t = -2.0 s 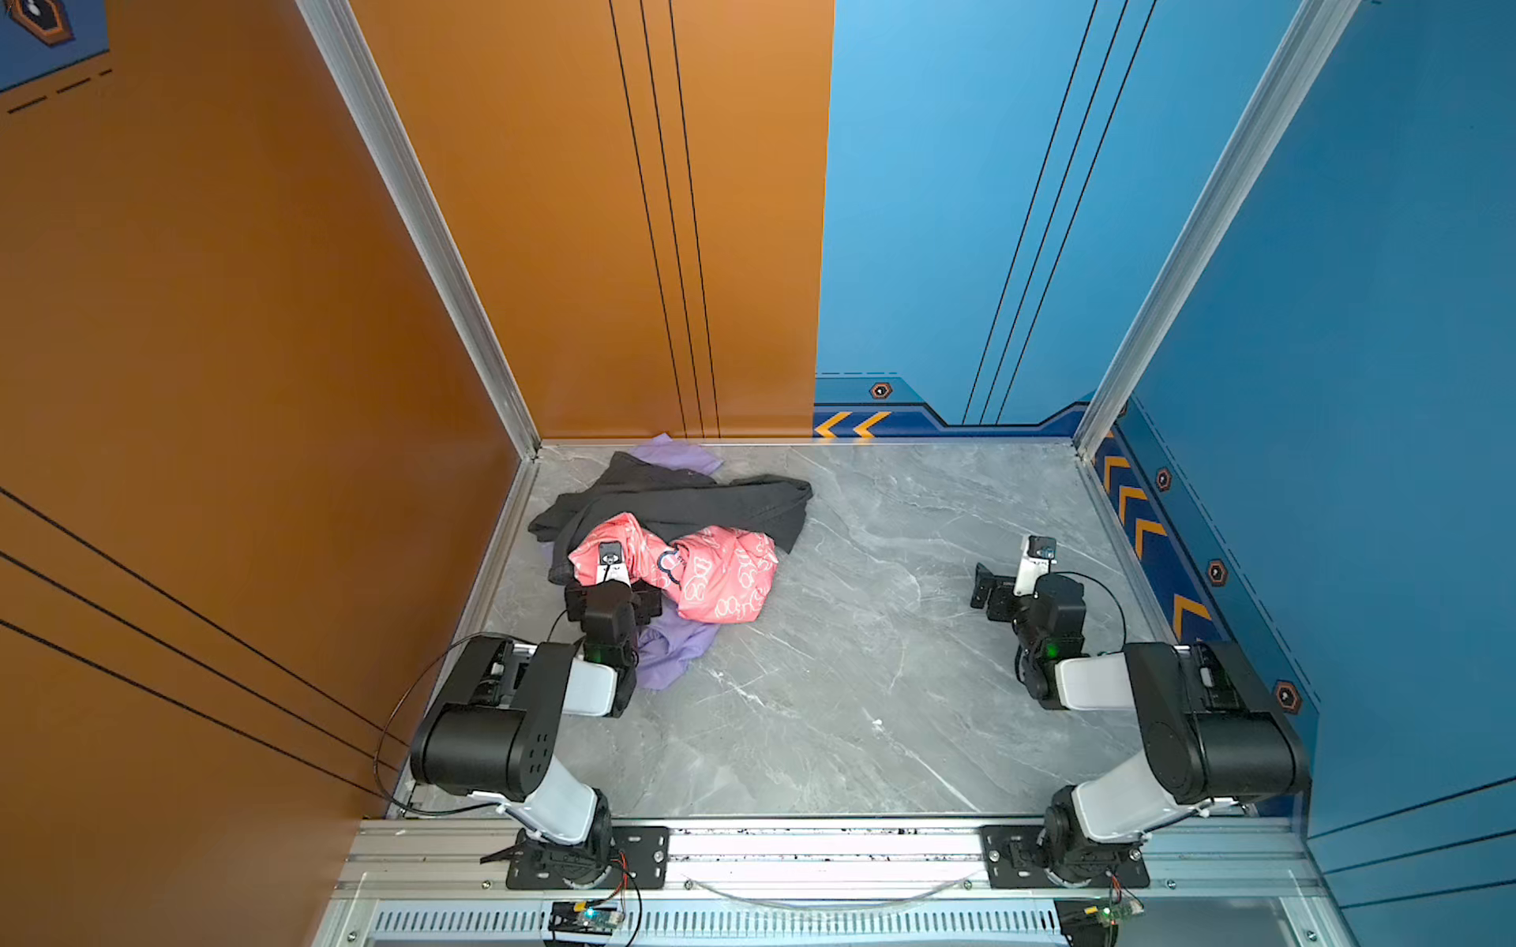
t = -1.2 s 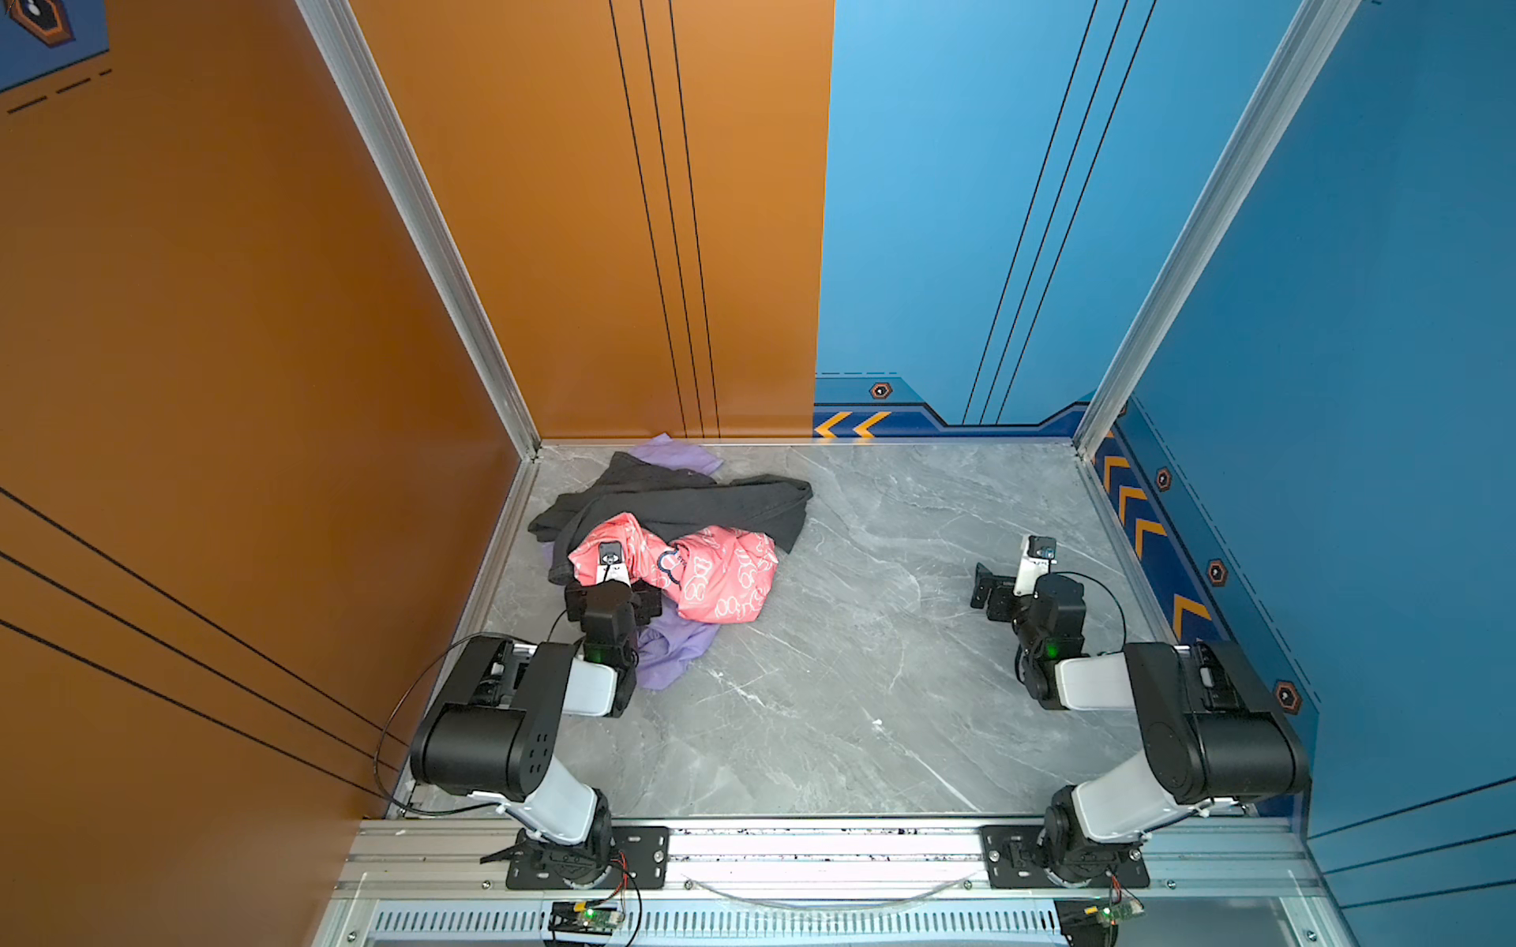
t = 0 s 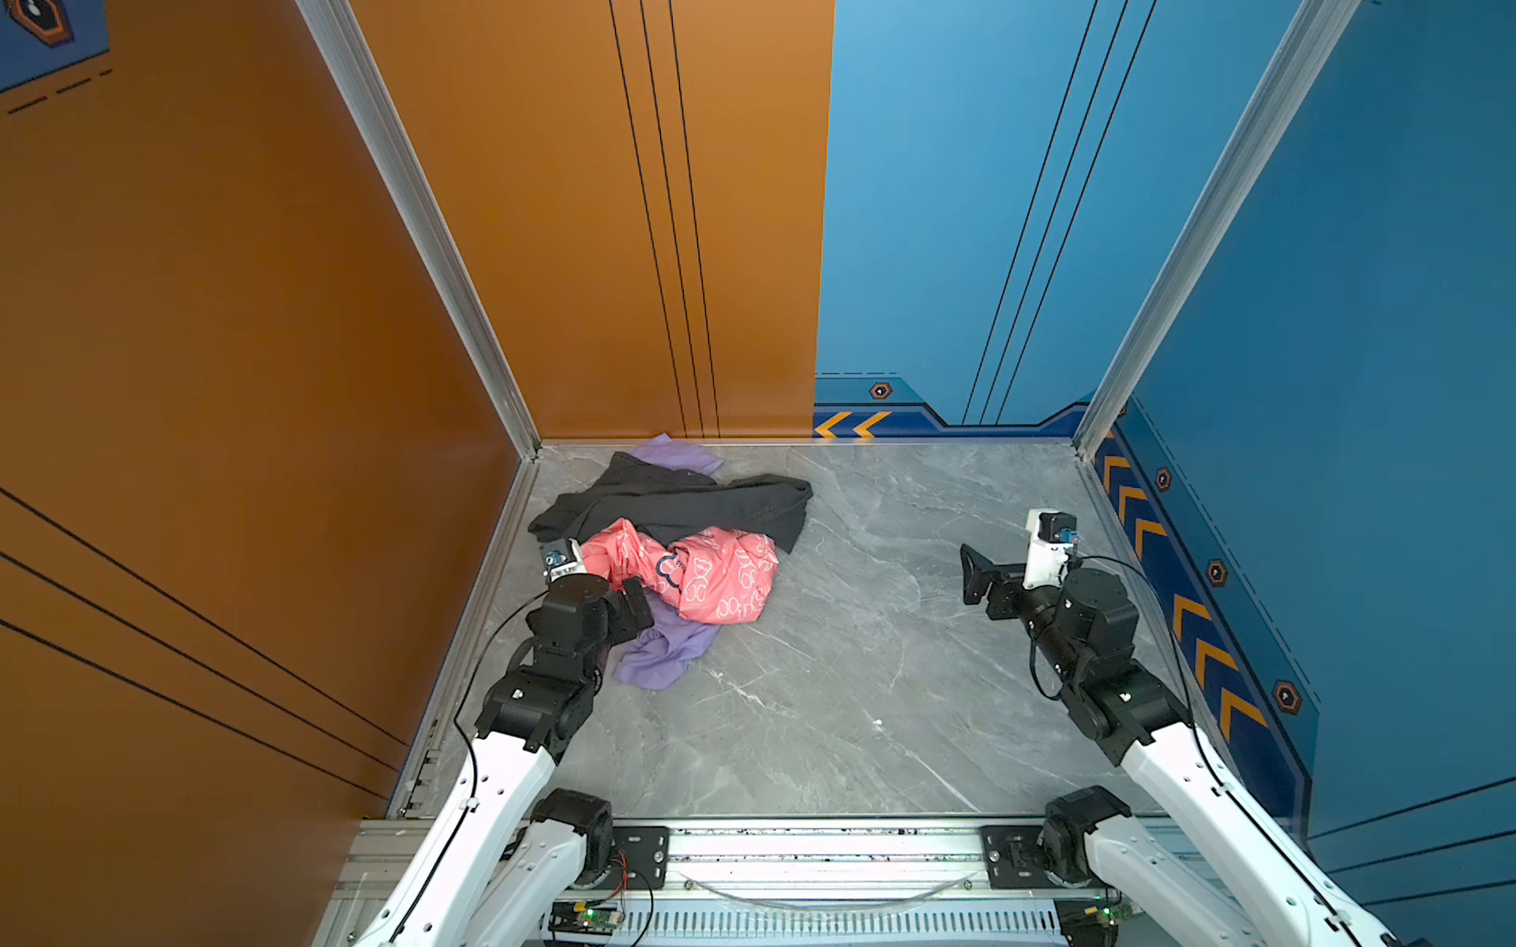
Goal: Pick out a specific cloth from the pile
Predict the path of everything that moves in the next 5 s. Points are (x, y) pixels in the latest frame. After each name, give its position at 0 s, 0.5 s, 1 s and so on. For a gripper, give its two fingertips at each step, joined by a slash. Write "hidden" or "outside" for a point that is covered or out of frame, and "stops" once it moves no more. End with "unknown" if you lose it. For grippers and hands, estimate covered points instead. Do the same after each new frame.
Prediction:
purple cloth: (659, 568) (659, 568) (659, 568) (659, 568) (659, 568) (657, 570) (644, 569) (634, 567) (613, 547) (581, 510) (590, 485)
pink printed cloth: (685, 568) (682, 568) (682, 568) (682, 568) (682, 568) (695, 563) (711, 548) (720, 535) (719, 533) (730, 576) (704, 620)
left gripper: (552, 594)/(635, 582) (592, 611)/(659, 613) (613, 625)/(673, 629) (635, 631)/(681, 632) (660, 628)/(680, 626) (649, 571)/(663, 574) (623, 506)/(637, 509) (589, 450)/(603, 454) (540, 378)/(554, 380) (513, 292)/(527, 295) (602, 234)/(616, 239)
right gripper: (966, 599)/(962, 547) (943, 613)/(931, 561) (939, 616)/(927, 561) (934, 616)/(922, 561) (935, 616)/(923, 561) (938, 617)/(924, 563) (935, 623)/(920, 568) (928, 630)/(912, 578) (924, 632)/(905, 580) (918, 635)/(899, 585) (910, 637)/(888, 590)

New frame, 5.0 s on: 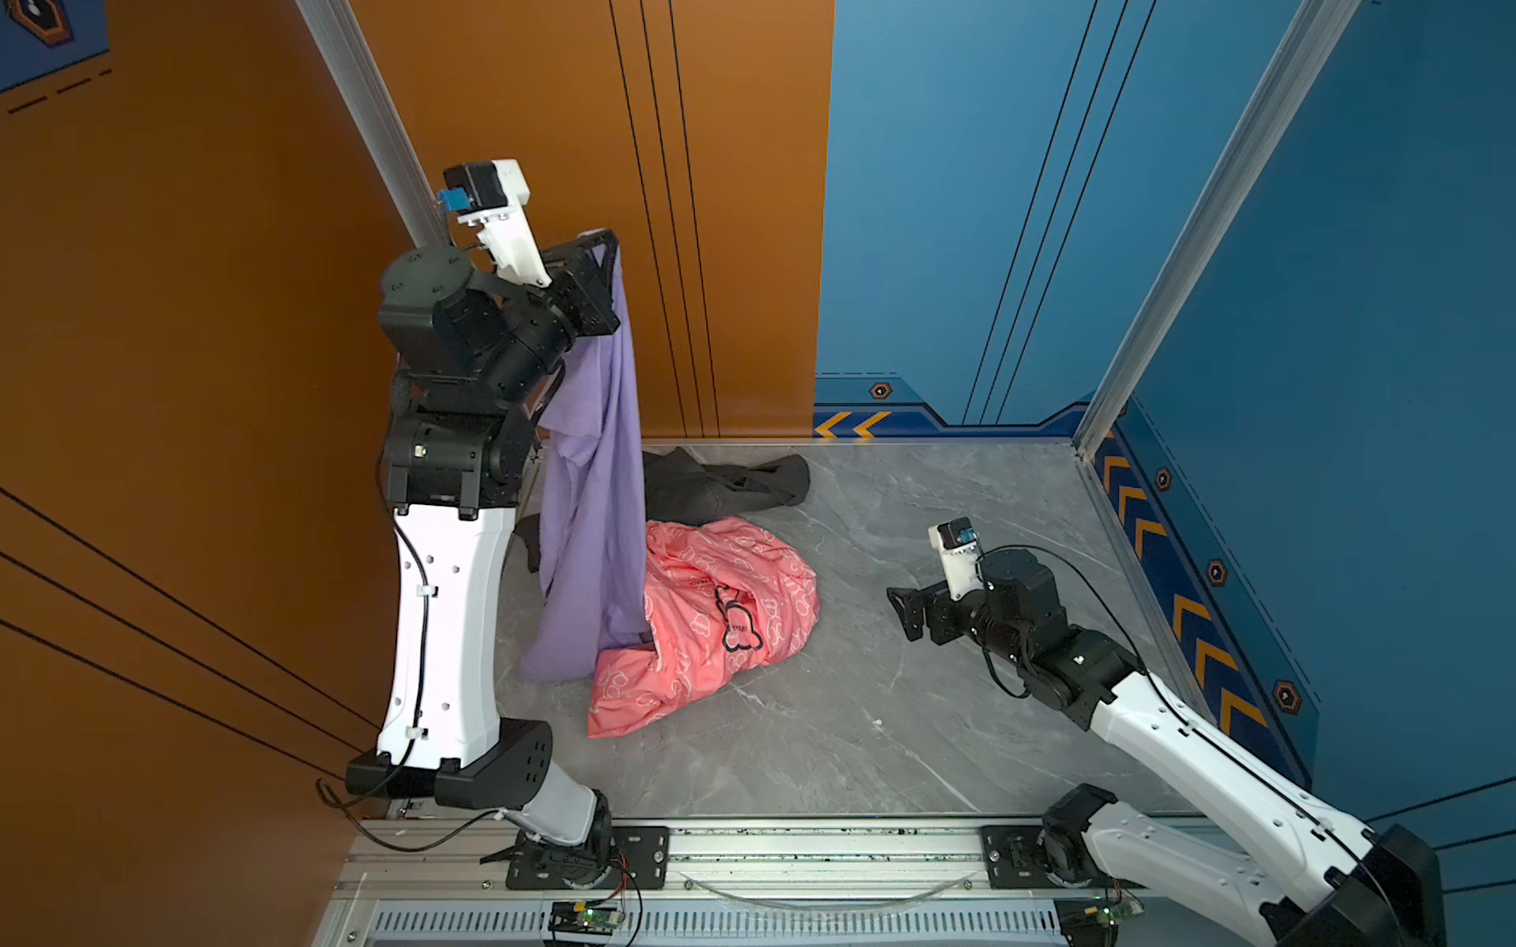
purple cloth: (590, 485) (680, 521) (723, 580) (721, 585) (717, 585) (715, 585) (715, 585) (715, 585) (713, 571) (744, 526) (841, 530)
left gripper: (602, 234)/(616, 239) (793, 331)/(805, 339) (855, 500)/(874, 518) (720, 492)/(756, 508) (658, 526)/(695, 547) (625, 547)/(656, 571) (636, 553)/(651, 567) (640, 549)/(649, 559) (644, 492)/(654, 500) (746, 384)/(758, 391) (901, 402)/(913, 408)
right gripper: (910, 637)/(888, 590) (914, 620)/(893, 566) (962, 623)/(950, 561) (941, 627)/(927, 569) (926, 630)/(909, 574) (917, 632)/(898, 578) (917, 632)/(898, 577) (917, 632)/(898, 575) (919, 630)/(902, 573) (952, 611)/(943, 554) (1024, 592)/(1036, 538)

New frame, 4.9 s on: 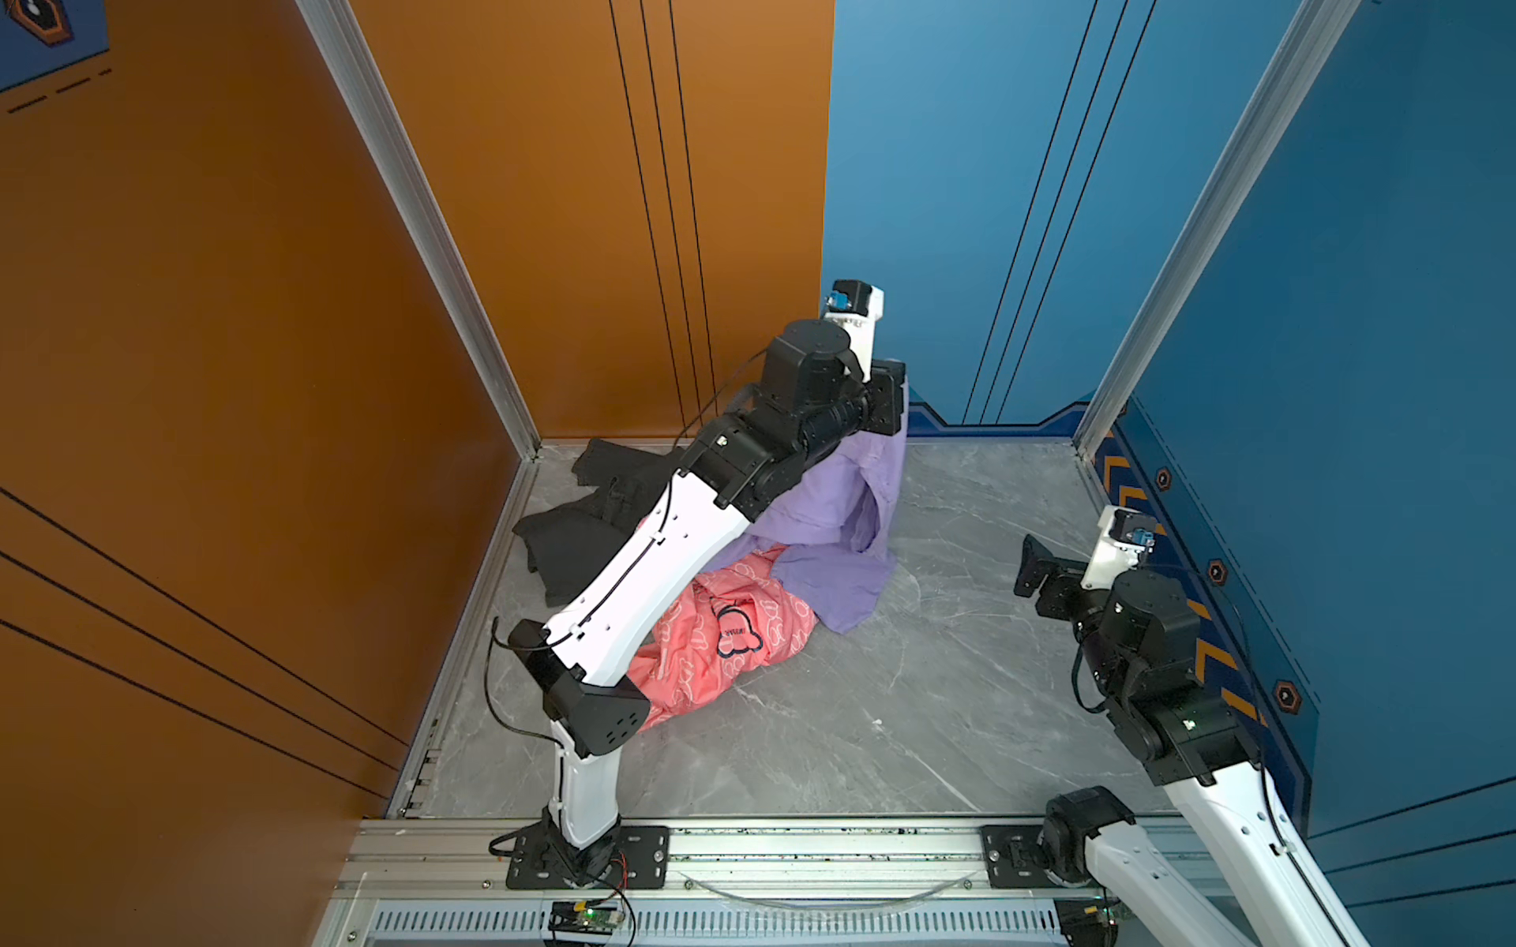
purple cloth: (829, 518) (891, 578) (891, 578) (891, 578) (884, 578) (922, 542) (956, 495) (969, 510) (966, 554) stops
left gripper: (895, 374)/(907, 379) (924, 514)/(938, 526) (803, 535)/(831, 540) (737, 537)/(787, 542) (699, 530)/(749, 528) (690, 533)/(741, 531) (683, 534)/(736, 531) (680, 533)/(734, 528) (663, 534)/(719, 528) (628, 538)/(686, 530) (606, 545)/(668, 535)
right gripper: (1019, 592)/(1028, 537) (1045, 592)/(1066, 542) (959, 594)/(964, 552) (860, 582)/(853, 542) (836, 611)/(822, 582) (906, 506)/(900, 480) (979, 434)/(981, 405) (1030, 478)/(1030, 437) (1016, 530)/(1017, 485) (986, 545)/(991, 507) (976, 587)/(983, 554)

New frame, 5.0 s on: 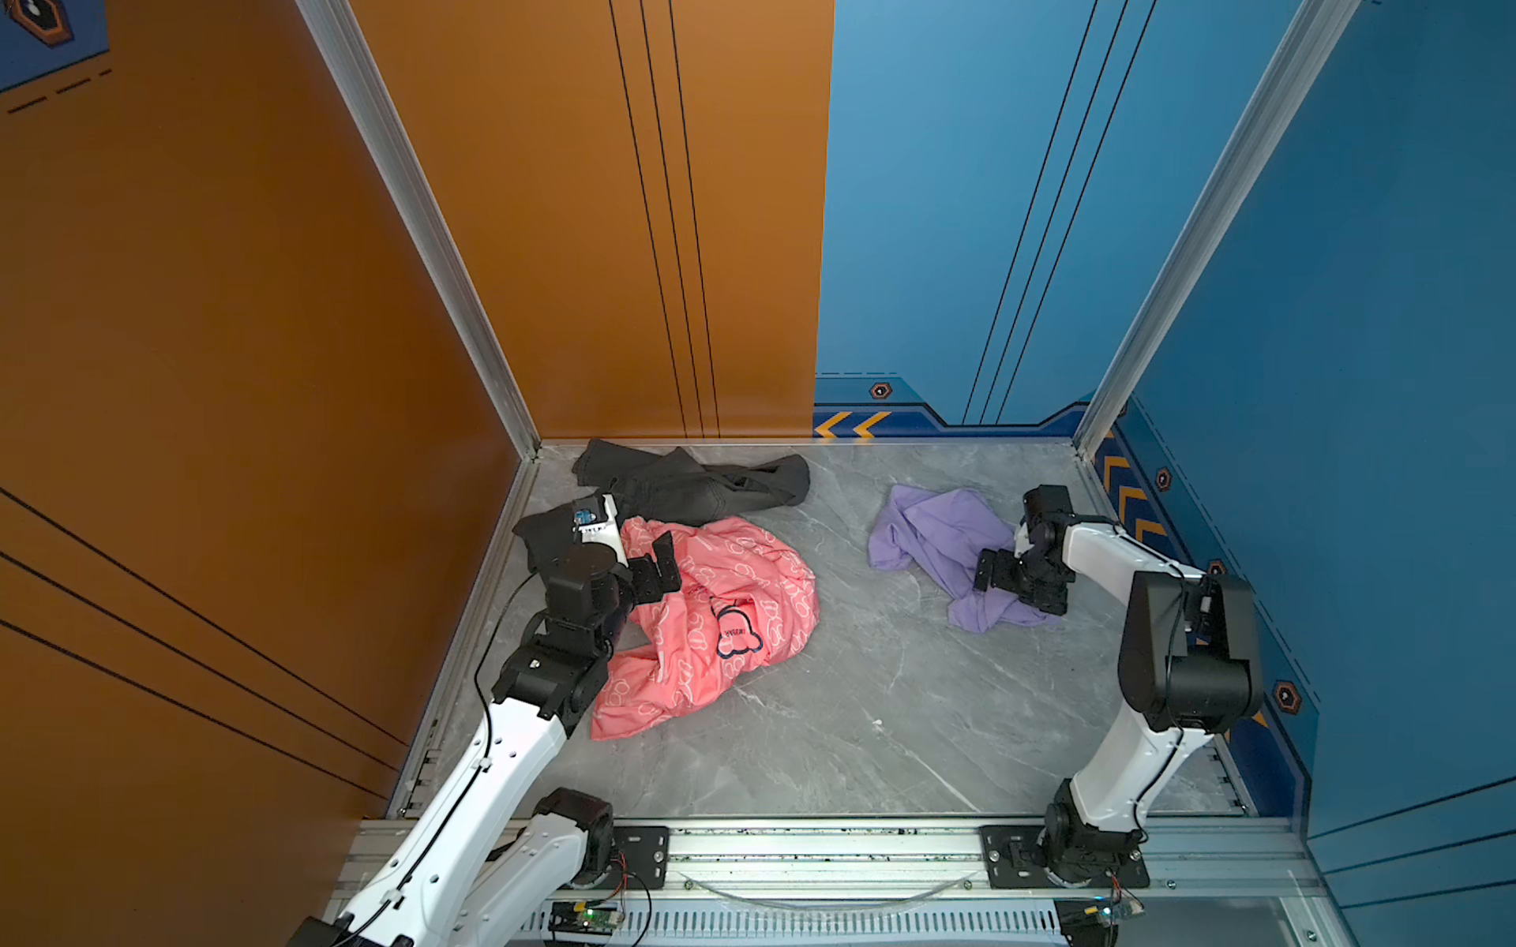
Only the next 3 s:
left gripper: (606, 545)/(668, 535) (576, 554)/(644, 542) (523, 616)/(606, 594) (542, 604)/(630, 590) (563, 600)/(649, 590) (568, 595)/(654, 584) (564, 590)/(651, 578)
right gripper: (976, 587)/(983, 554) (997, 547)/(1014, 509) (1002, 608)/(1007, 571) (990, 620)/(997, 585) (975, 612)/(980, 575) stops

